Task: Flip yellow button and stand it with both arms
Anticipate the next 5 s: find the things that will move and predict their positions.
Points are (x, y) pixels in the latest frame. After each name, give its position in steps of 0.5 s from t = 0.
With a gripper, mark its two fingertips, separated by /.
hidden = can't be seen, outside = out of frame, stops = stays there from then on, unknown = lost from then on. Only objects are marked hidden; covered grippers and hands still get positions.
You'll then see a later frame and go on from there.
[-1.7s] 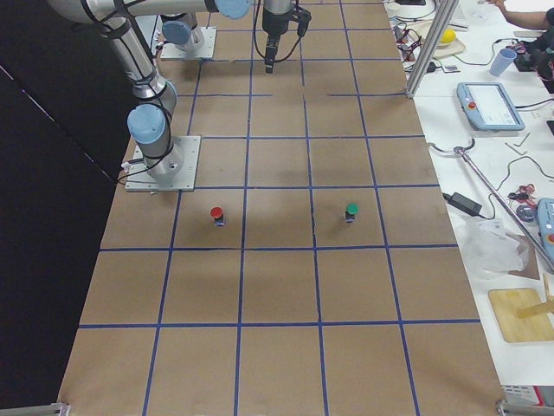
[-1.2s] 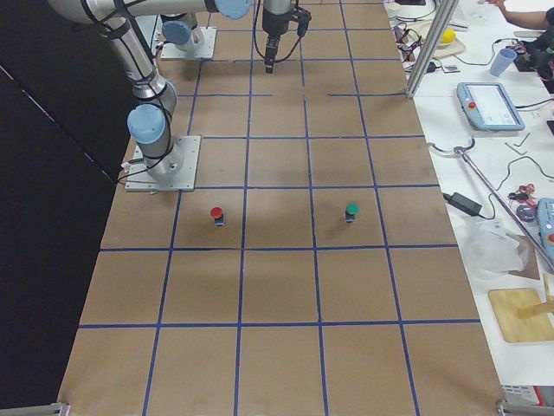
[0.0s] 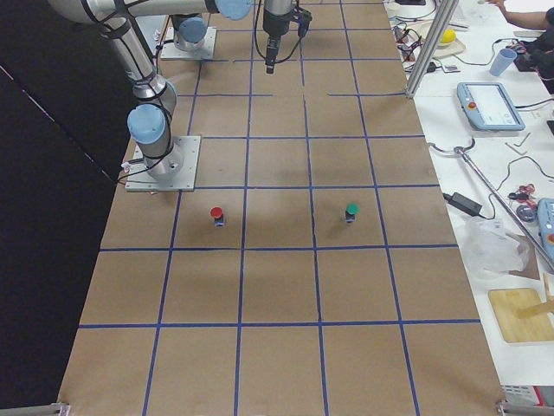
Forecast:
robot's left gripper: outside outside outside outside outside/(287, 3) (296, 2)/(287, 7) (296, 3)/(287, 8) stops
robot's right gripper: (274, 57)/(269, 73) (274, 57)/(270, 74) (274, 58)/(269, 74) (274, 59)/(270, 75) (274, 60)/(270, 76) (274, 60)/(270, 76) (278, 60)/(273, 76) (277, 58)/(273, 74) (268, 53)/(263, 70) (266, 53)/(261, 69) (256, 48)/(250, 65)

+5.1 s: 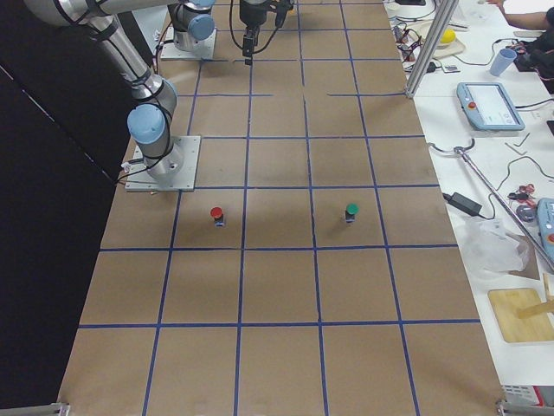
robot's left gripper: (294, 5)/(290, 8) (294, 2)/(290, 4) outside outside outside outside stops
robot's right gripper: (255, 48)/(249, 65) (263, 48)/(258, 65) (294, 47)/(287, 65) (321, 18)/(304, 37) outside/(308, 8) outside outside outside outside outside outside

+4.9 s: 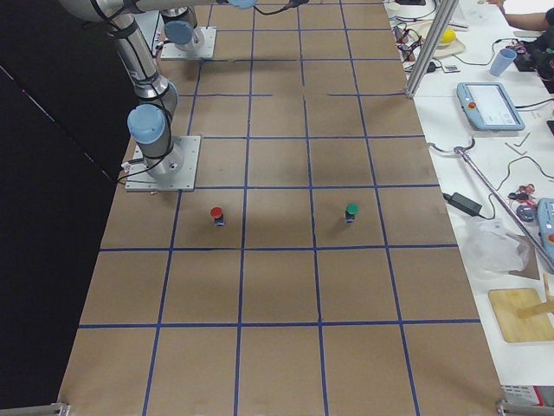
yellow push button: hidden hidden hidden (287, 54) (288, 97) (290, 140) (291, 177) (290, 188) (290, 200) (291, 206) (292, 211)
robot's right gripper: outside outside (302, 9)/(293, 17) (296, 54)/(291, 64) (294, 105)/(295, 115) (298, 144)/(304, 152) (294, 166)/(302, 172) (291, 180)/(301, 184) (290, 193)/(299, 197) (287, 200)/(297, 203) (283, 199)/(299, 204)

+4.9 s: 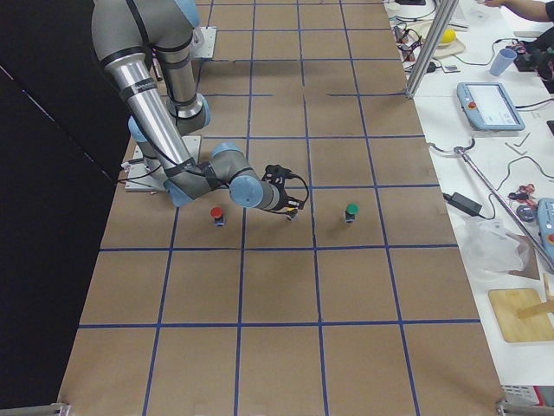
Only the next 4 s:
robot's right gripper: (284, 200)/(299, 204) (280, 195)/(301, 206) (283, 183)/(298, 201) (292, 152)/(293, 176) (298, 101)/(288, 120) (288, 60)/(277, 73) (281, 54)/(273, 68) stops

